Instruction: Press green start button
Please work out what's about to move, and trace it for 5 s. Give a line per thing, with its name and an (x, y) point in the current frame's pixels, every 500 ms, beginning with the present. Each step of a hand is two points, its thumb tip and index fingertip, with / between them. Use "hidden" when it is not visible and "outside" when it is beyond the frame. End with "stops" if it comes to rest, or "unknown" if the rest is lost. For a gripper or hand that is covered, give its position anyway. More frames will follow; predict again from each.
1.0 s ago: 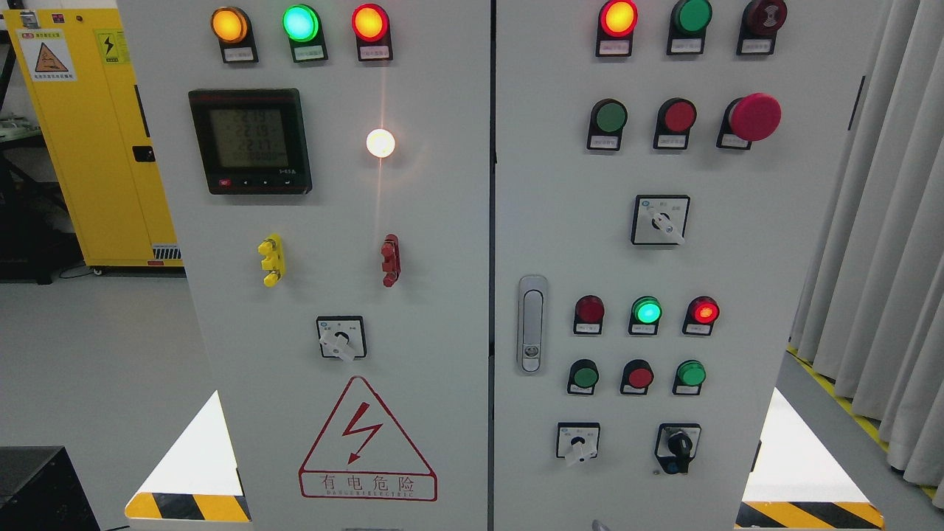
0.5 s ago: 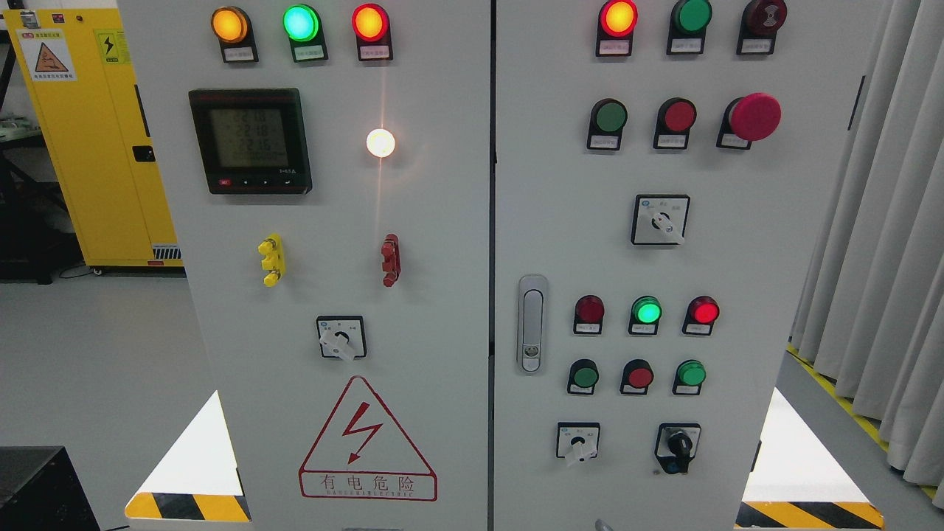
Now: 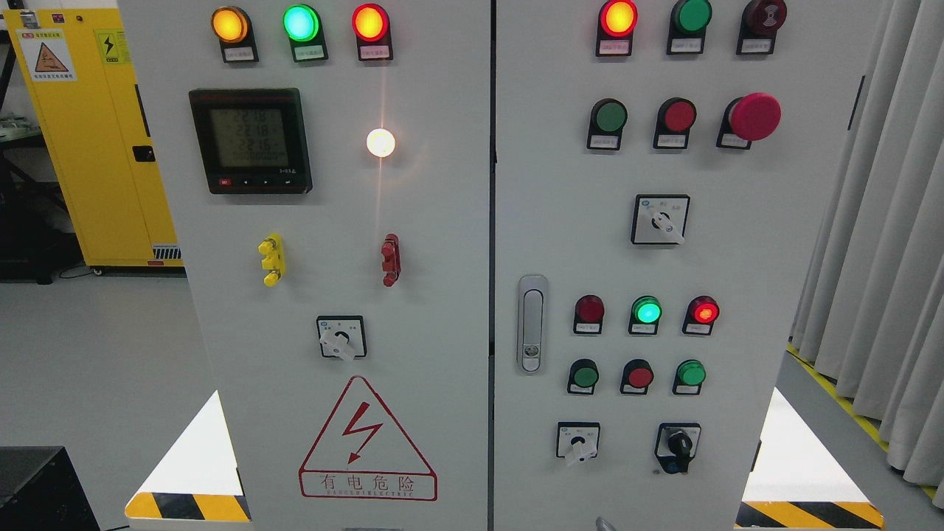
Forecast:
robot hand: (602, 530)/(599, 519) (587, 530)/(585, 517) (569, 530)/(568, 507) (580, 528)/(577, 467) (595, 497)/(592, 424) (601, 468)/(596, 398) (599, 455)/(595, 387) (599, 450)/(594, 383) stops

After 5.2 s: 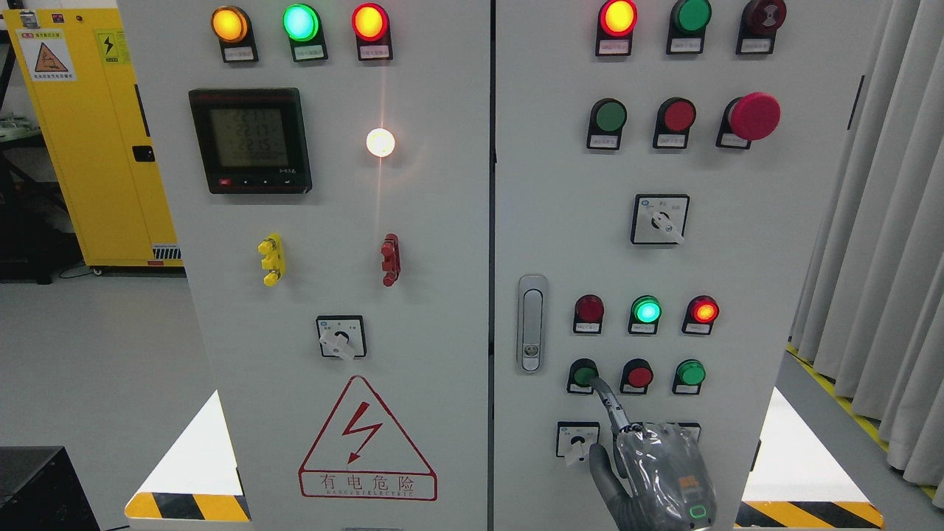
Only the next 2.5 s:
robot hand: (596, 445)/(593, 379) (595, 445)/(593, 379) (595, 445)/(593, 379) (597, 447)/(594, 379) (603, 454)/(598, 385) (611, 463)/(602, 400)

